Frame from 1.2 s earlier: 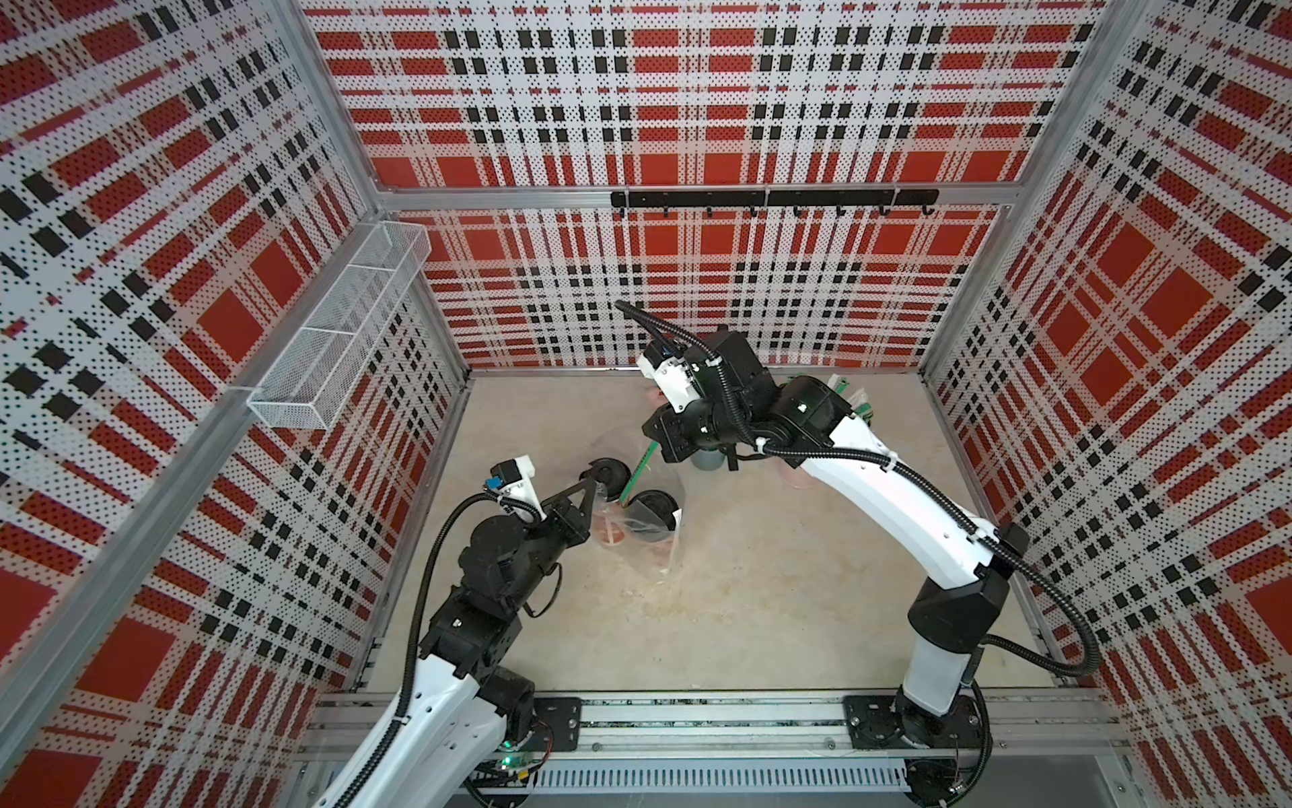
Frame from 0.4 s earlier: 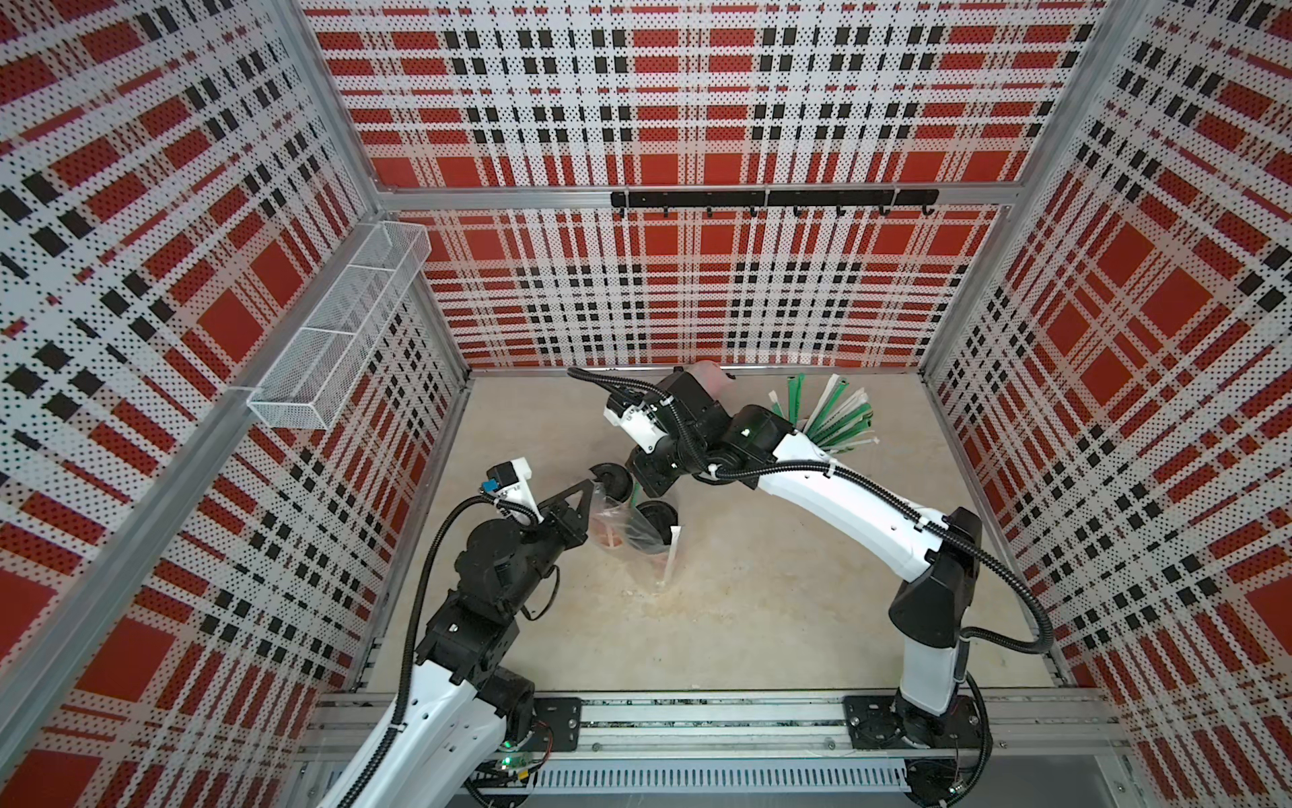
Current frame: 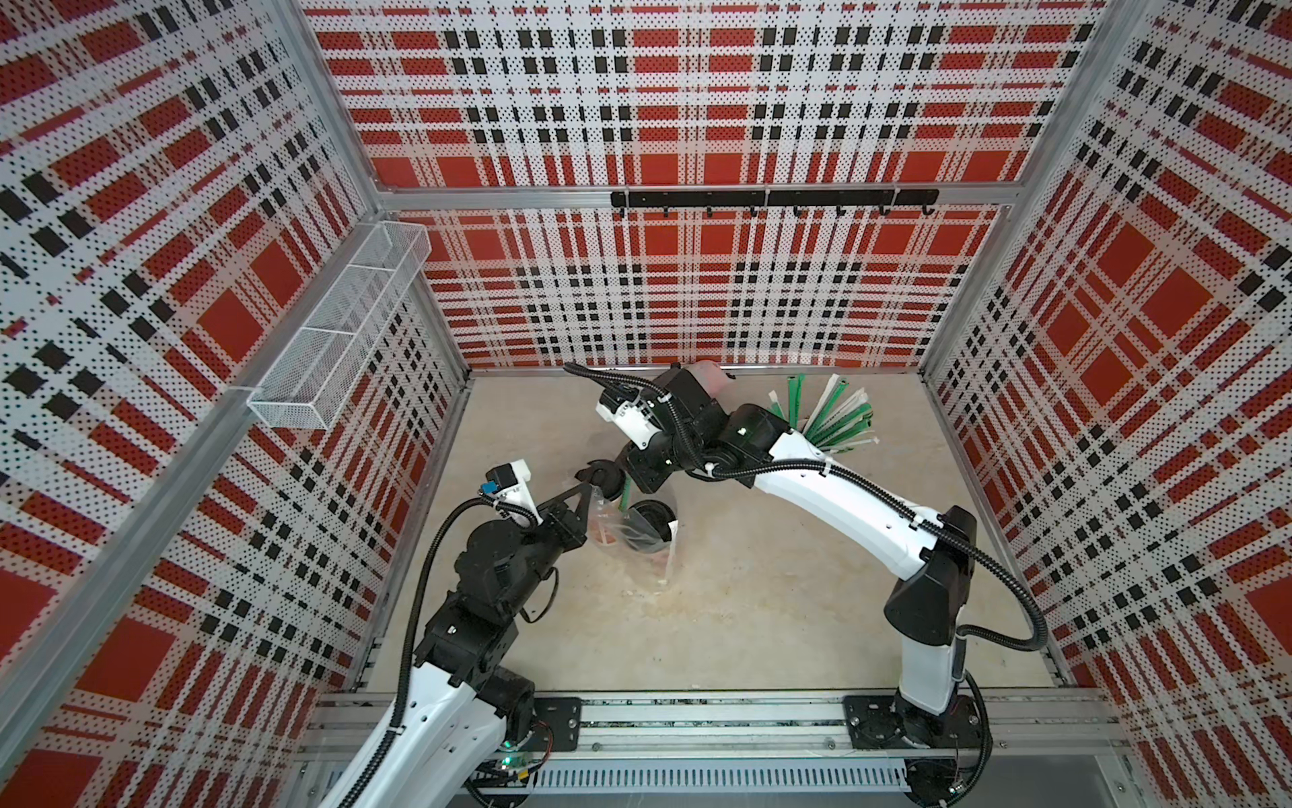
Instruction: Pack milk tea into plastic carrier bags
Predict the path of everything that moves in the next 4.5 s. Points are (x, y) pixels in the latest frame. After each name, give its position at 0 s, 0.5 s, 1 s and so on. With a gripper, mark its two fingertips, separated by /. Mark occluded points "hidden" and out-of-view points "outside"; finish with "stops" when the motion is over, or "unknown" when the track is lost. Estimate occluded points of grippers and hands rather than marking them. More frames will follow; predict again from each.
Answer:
robot's left gripper: (589, 487)/(589, 486) (588, 487)/(588, 486) (585, 488)/(589, 486) (573, 494)/(597, 482) (536, 466)/(577, 445) (400, 488)/(441, 437) (442, 541)/(486, 502) (441, 531)/(490, 499) (465, 480)/(515, 460) (485, 482)/(535, 466)
robot's right gripper: (616, 464)/(620, 461) (612, 466)/(621, 457) (644, 460)/(667, 439) (642, 459)/(681, 428) (719, 429)/(772, 408) (912, 454)/(974, 477) (883, 495)/(939, 509) (872, 476)/(928, 485) (860, 466)/(913, 473) (861, 470)/(914, 479)

